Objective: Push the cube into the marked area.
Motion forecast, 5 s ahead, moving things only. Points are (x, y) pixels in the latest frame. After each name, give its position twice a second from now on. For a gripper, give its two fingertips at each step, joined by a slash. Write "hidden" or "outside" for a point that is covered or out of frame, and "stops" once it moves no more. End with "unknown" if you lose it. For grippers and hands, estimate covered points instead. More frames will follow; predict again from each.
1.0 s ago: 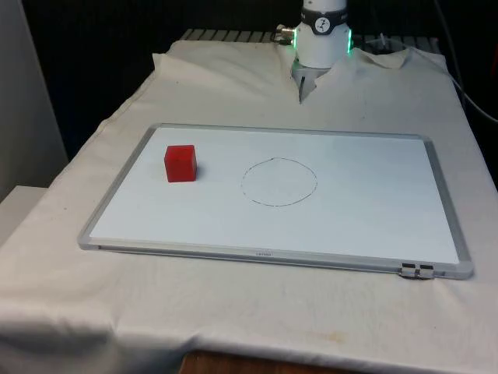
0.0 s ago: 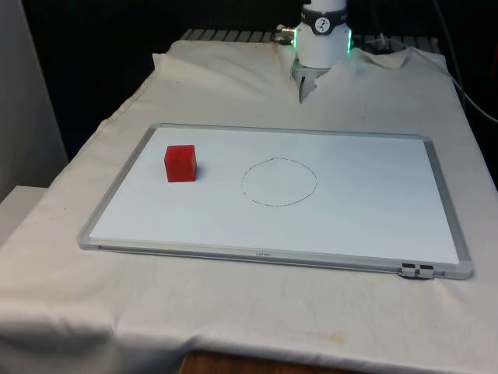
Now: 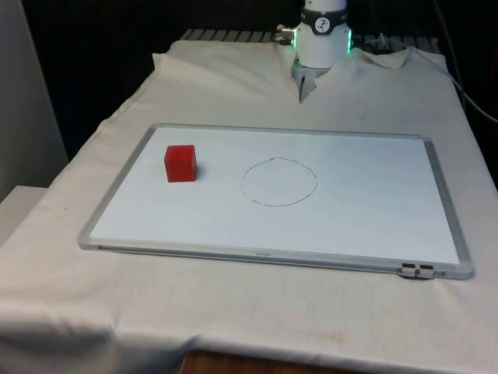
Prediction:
red cube: (181, 164) (181, 164) (181, 164) (181, 164) (181, 164) (181, 164) (181, 164) (181, 164) (182, 164) (192, 166) (207, 168)
black robot gripper: outside (258, 35)/(263, 35) (219, 66)/(224, 66) (193, 88)/(199, 88) (175, 113)/(180, 113) (157, 132)/(162, 132) (140, 144)/(145, 144) (139, 160)/(143, 161) (151, 161)/(156, 162) (165, 164)/(171, 164) (178, 168)/(184, 168)

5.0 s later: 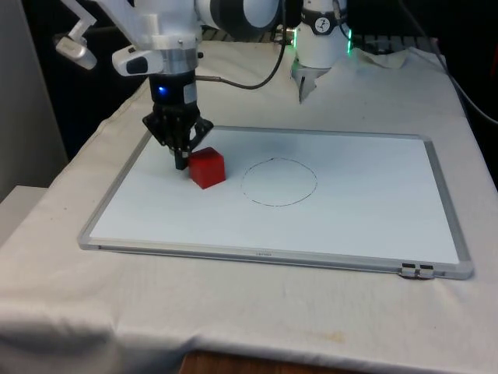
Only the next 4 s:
red cube: (207, 168) (228, 166) (237, 164) (256, 167) (280, 171) (287, 173) stops
black robot gripper: (178, 168)/(184, 168) (203, 170)/(209, 170) (216, 164)/(221, 164) (237, 162)/(243, 162) (261, 165)/(266, 164) (262, 164)/(268, 164) (259, 153)/(265, 152) (252, 143)/(259, 143) (251, 130)/(257, 130)

